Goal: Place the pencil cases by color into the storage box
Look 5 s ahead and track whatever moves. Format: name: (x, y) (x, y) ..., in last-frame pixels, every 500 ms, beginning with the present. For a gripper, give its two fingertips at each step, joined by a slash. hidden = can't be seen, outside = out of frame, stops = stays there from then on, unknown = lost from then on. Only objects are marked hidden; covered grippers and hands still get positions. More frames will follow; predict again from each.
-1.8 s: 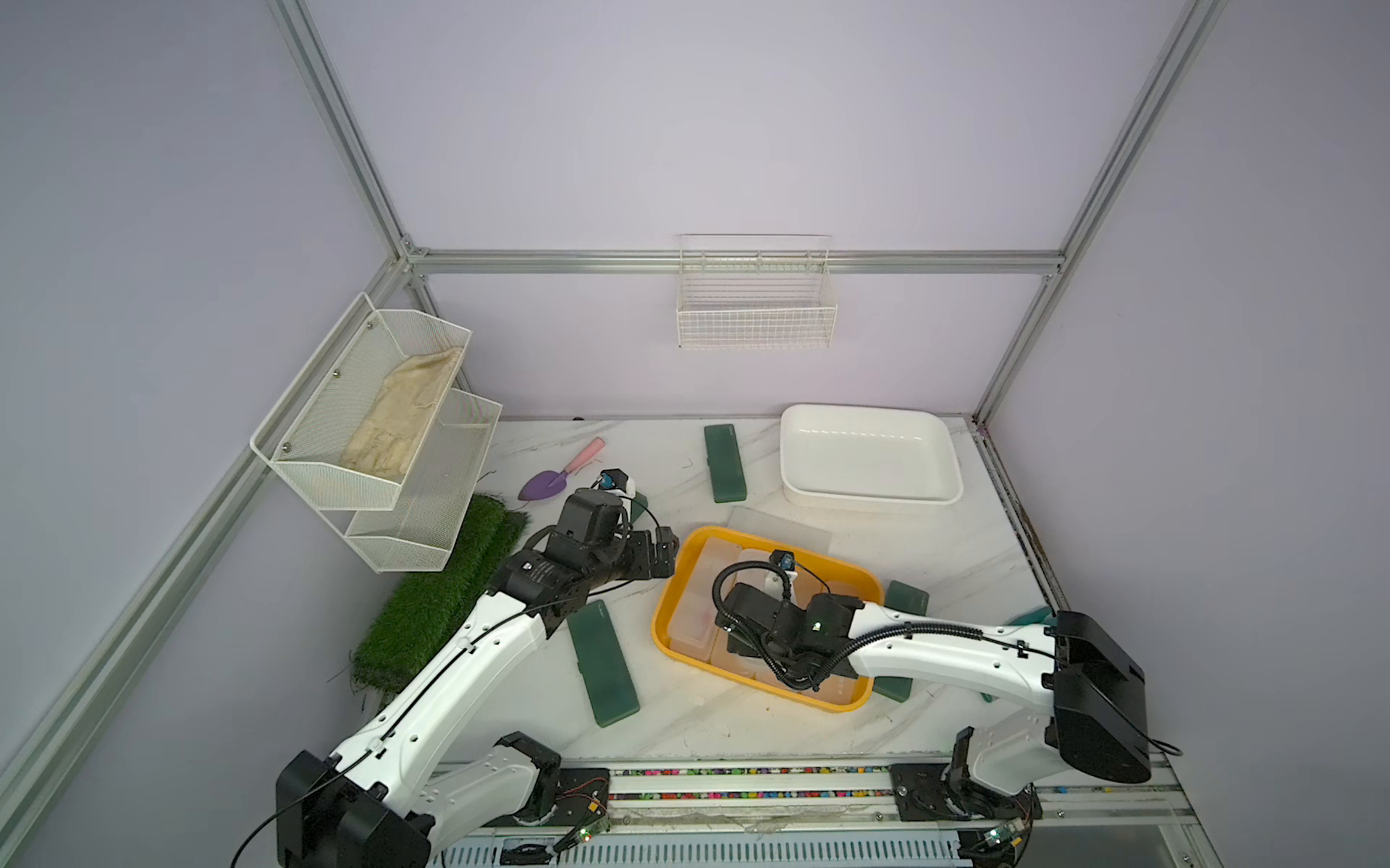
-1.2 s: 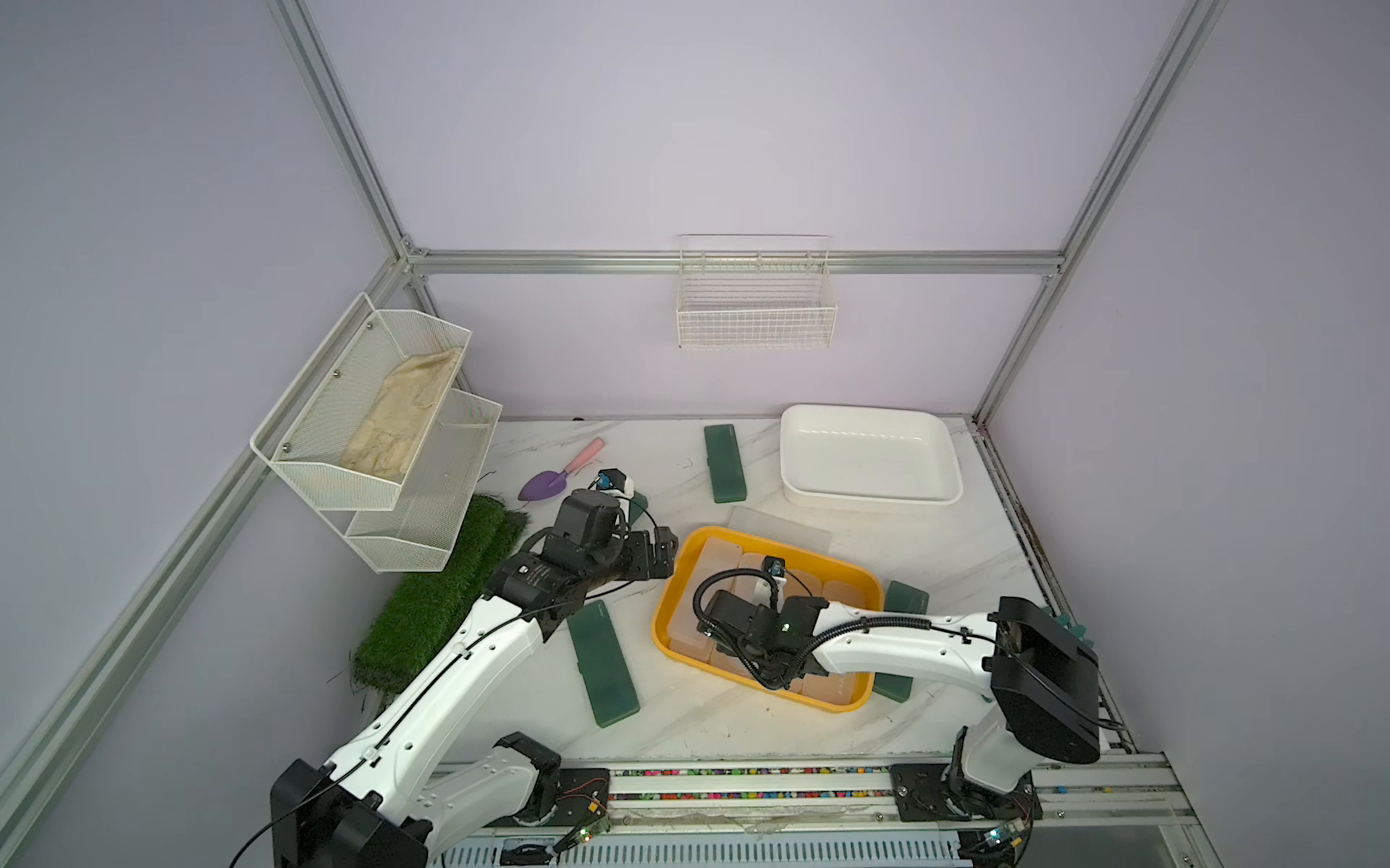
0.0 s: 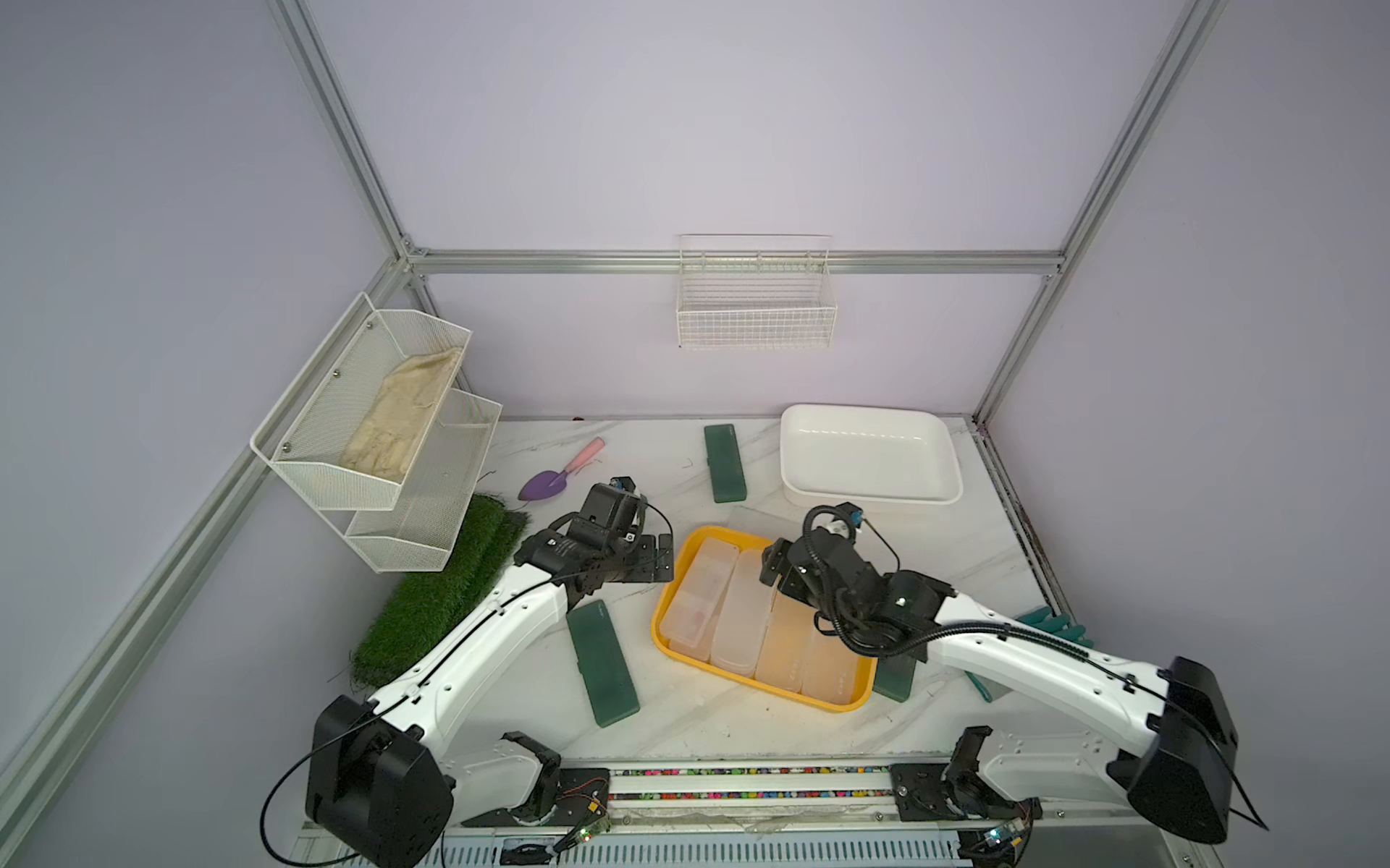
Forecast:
yellow storage box: (769, 618) (769, 618) (769, 618) (746, 612) (727, 605) (710, 599) stops
translucent white pencil case: (699, 595) (699, 595) (699, 595) (679, 593) (660, 593) (643, 594) stops
translucent white pencil case: (743, 610) (743, 610) (743, 610) (724, 606) (706, 602) (690, 598) stops
translucent white pencil case: (788, 627) (788, 627) (788, 627) (769, 620) (752, 613) (736, 606) stops
translucent white pencil case: (834, 640) (834, 640) (834, 640) (815, 628) (797, 618) (780, 609) stops
robot's left gripper: (616, 558)/(672, 557) (639, 566)/(686, 566) (660, 573)/(681, 574) (651, 574)/(663, 573) (617, 574)/(629, 572) (600, 578)/(613, 574) (581, 560)/(627, 548) (593, 547)/(640, 538) (599, 536)/(646, 528) (605, 534)/(651, 527) (611, 537)/(657, 531)
robot's right gripper: (765, 553)/(814, 576) (852, 522)/(896, 552) (848, 542)/(891, 567) (842, 538)/(885, 560) (834, 537)/(876, 557) (819, 545)/(861, 561) (808, 523)/(855, 525) (804, 514)/(845, 491) (813, 553)/(842, 516) (825, 564)/(852, 525) (816, 571)/(840, 534)

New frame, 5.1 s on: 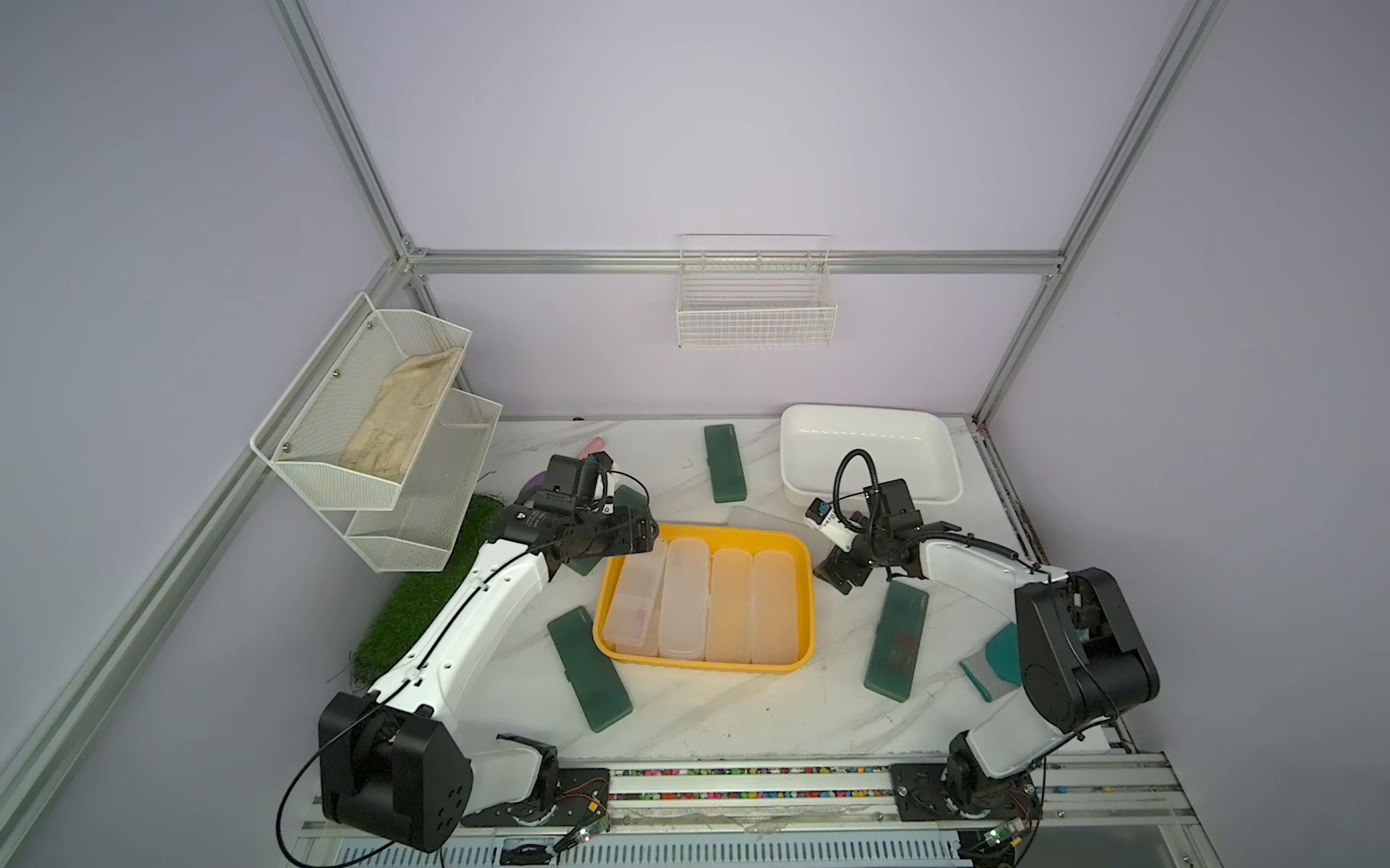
translucent white pencil case: (778, 532) (778, 532) (778, 529) (783, 515) (789, 506) (793, 484) (768, 491) (781, 527) (763, 579) (746, 598) (732, 595)
robot's right gripper: (814, 573)/(838, 537) (807, 566)/(828, 530) (804, 561)/(819, 533) (810, 550)/(826, 523) (815, 533)/(834, 504) (820, 512)/(844, 484) (792, 526)/(820, 499) (793, 557)/(829, 541) (766, 610)/(805, 597) (743, 626)/(786, 622) (721, 621)/(763, 622)

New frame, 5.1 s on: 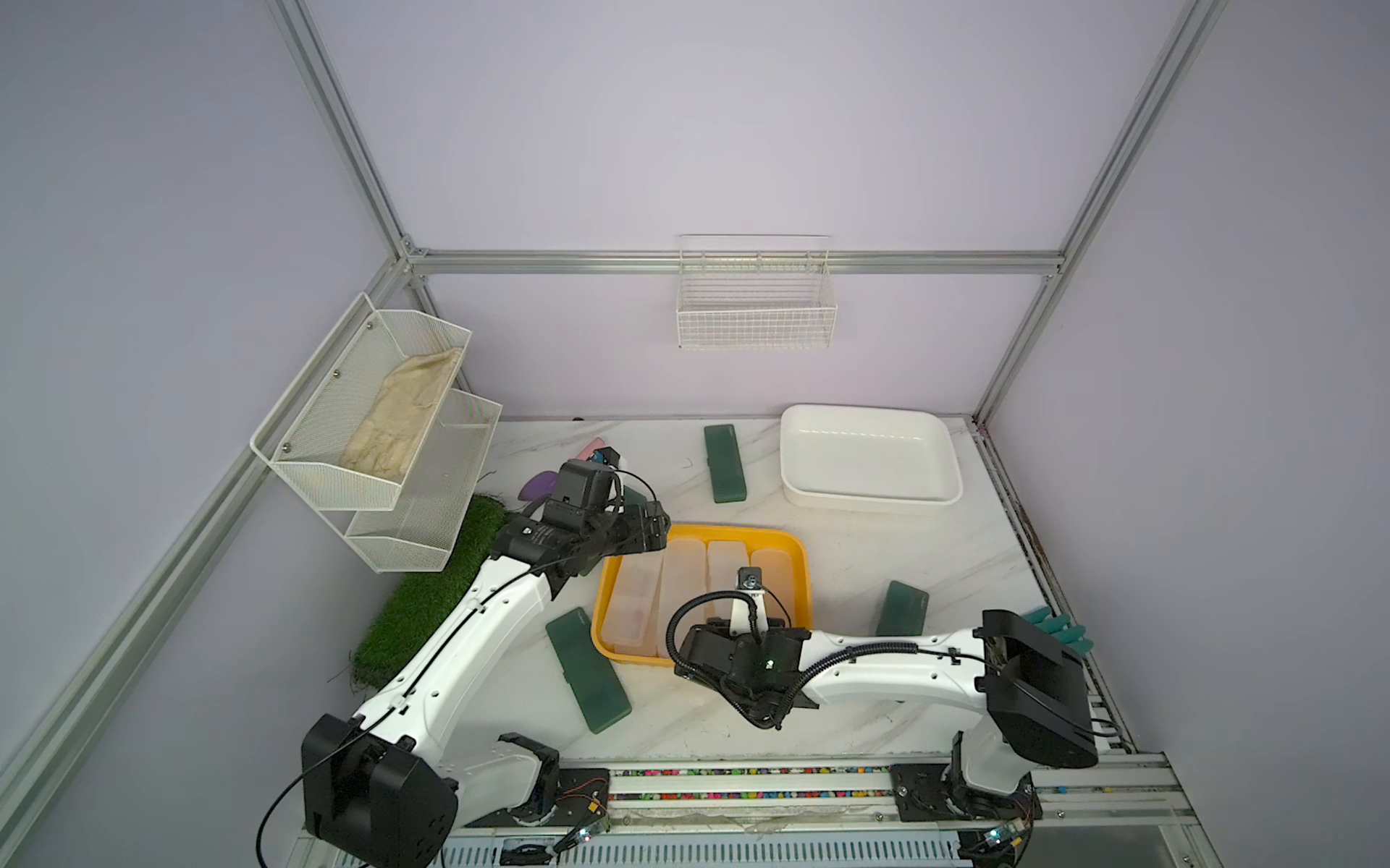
robot's left gripper: (621, 528)/(669, 522) (621, 529)/(669, 524) (620, 530)/(669, 524) (615, 526)/(665, 521) (598, 532)/(651, 528) (585, 584)/(637, 574) (594, 599)/(644, 585) (607, 598)/(656, 584) (608, 597)/(657, 583) (587, 571)/(635, 552) (579, 569)/(627, 550)
robot's right gripper: (718, 622)/(759, 623) (707, 631)/(747, 631) (684, 636)/(732, 631) (692, 595)/(745, 590) (770, 530)/(818, 538) (802, 532)/(847, 542) (812, 533)/(855, 545) (815, 535)/(857, 547) (809, 557)/(847, 567) (768, 594)/(803, 601) (748, 580)/(783, 584)

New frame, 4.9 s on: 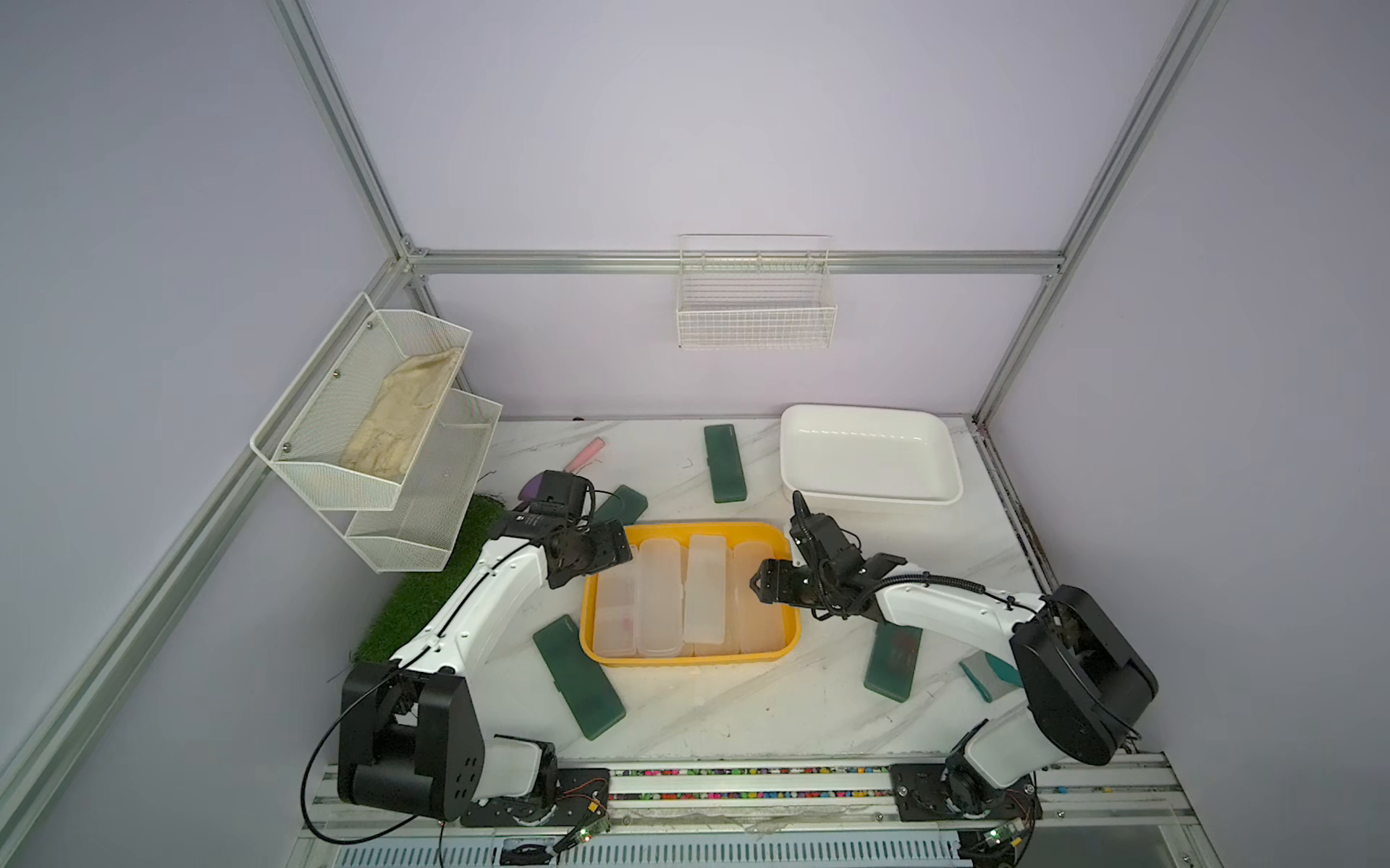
white storage box: (871, 456) (871, 456) (871, 456) (871, 456) (872, 462) (871, 471) (867, 483) stops
robot's left gripper: (580, 569)/(628, 550) (580, 558)/(629, 542) (636, 539)/(686, 550) (691, 512)/(730, 552) (699, 512)/(737, 555) (703, 512)/(740, 553) (703, 509)/(742, 549) (700, 509)/(740, 547) (696, 508)/(744, 522) (623, 496)/(676, 493) (612, 510)/(664, 510)
robot's right gripper: (750, 584)/(785, 590) (799, 492)/(832, 503) (825, 464)/(858, 475) (836, 470)/(869, 478) (835, 489)/(868, 494) (839, 501)/(873, 504) (819, 525)/(850, 524) (815, 523)/(846, 518) (820, 474)/(854, 474) (707, 465)/(743, 462) (699, 476)/(736, 473)

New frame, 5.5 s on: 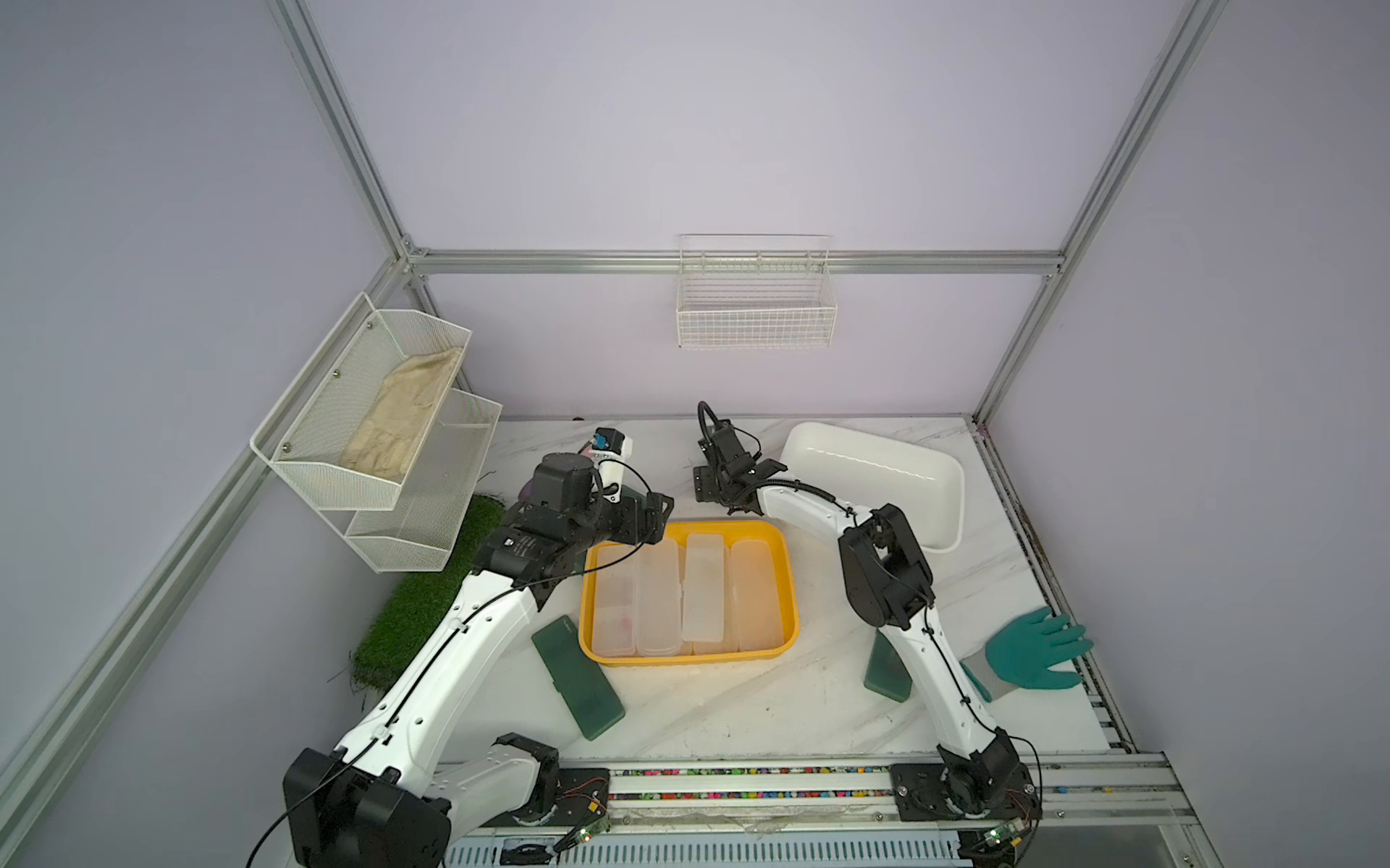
dark green pencil case: (725, 462) (724, 462) (721, 460) (715, 450) (711, 423) (741, 422) (796, 449) (834, 470) (831, 472) (820, 472) (815, 471)
robot's left gripper: (622, 495)/(673, 503) (629, 490)/(680, 502) (632, 489)/(682, 500) (633, 489)/(682, 502) (628, 486)/(678, 504) (630, 487)/(679, 504) (650, 490)/(696, 511) (692, 501)/(731, 537) (699, 510)/(735, 550) stops
robot's right gripper: (700, 480)/(737, 476) (704, 476)/(740, 472) (707, 476)/(738, 473) (705, 475)/(736, 471) (696, 433)/(729, 432) (720, 441)/(755, 439) (793, 477)/(829, 480) (817, 480)/(851, 491) (814, 481)/(846, 496) (805, 480)/(836, 495) (798, 479)/(828, 492)

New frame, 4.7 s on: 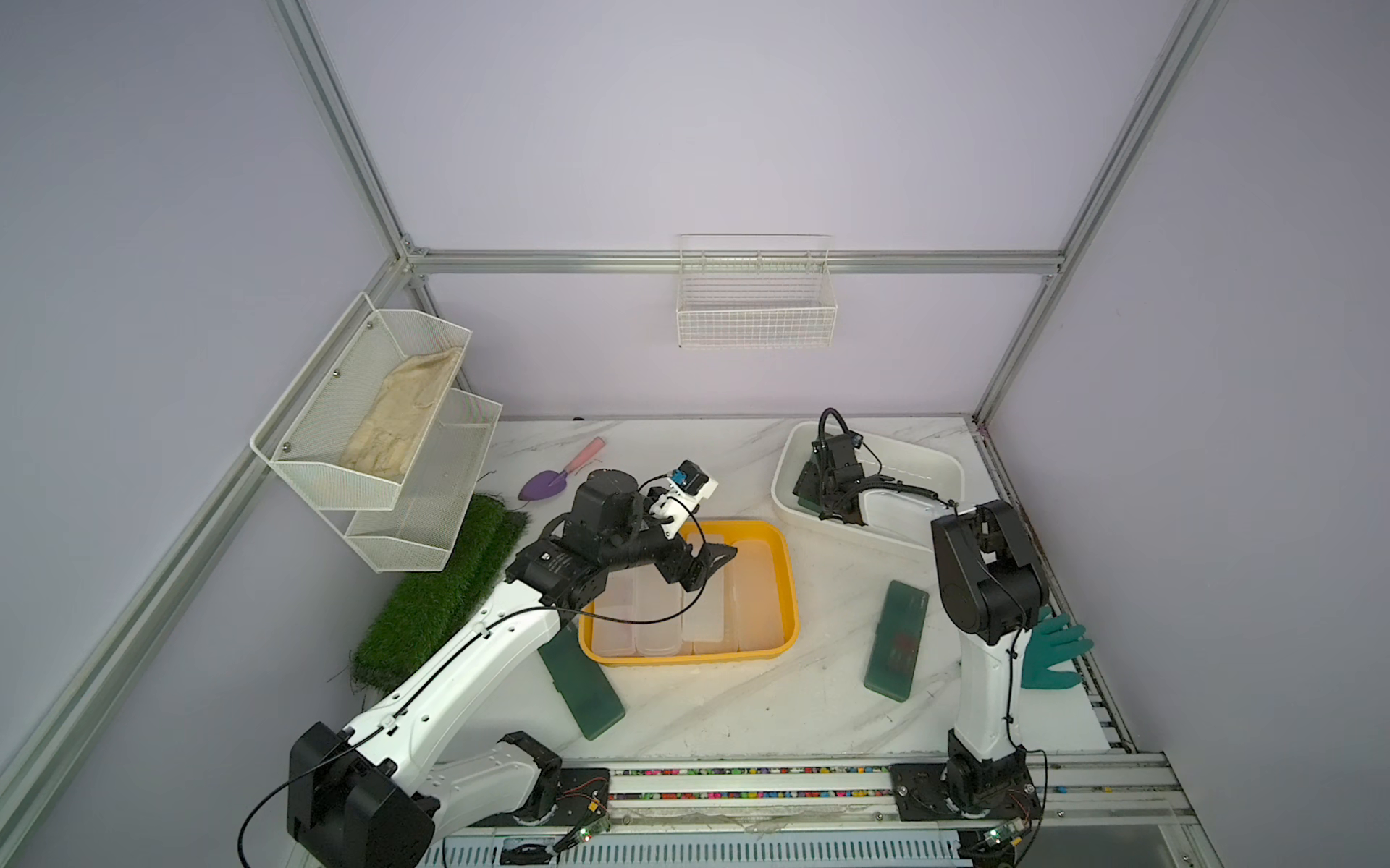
robot's left gripper: (700, 510)/(735, 552) (700, 511)/(735, 552) (698, 513)/(733, 554) (697, 510)/(733, 551) (734, 532)/(772, 574) (678, 514)/(728, 537) (568, 510)/(621, 508) (568, 509)/(615, 520) (575, 502)/(619, 515) (587, 503)/(628, 516) (600, 502)/(640, 515)
robot's right gripper: (802, 479)/(832, 493) (794, 477)/(824, 490) (787, 474)/(826, 492) (803, 431)/(847, 450) (856, 488)/(907, 511) (815, 501)/(865, 514) (727, 530)/(773, 521) (753, 567)/(800, 557) (782, 574)/(827, 570) (801, 560)/(847, 561) (805, 544)/(851, 545)

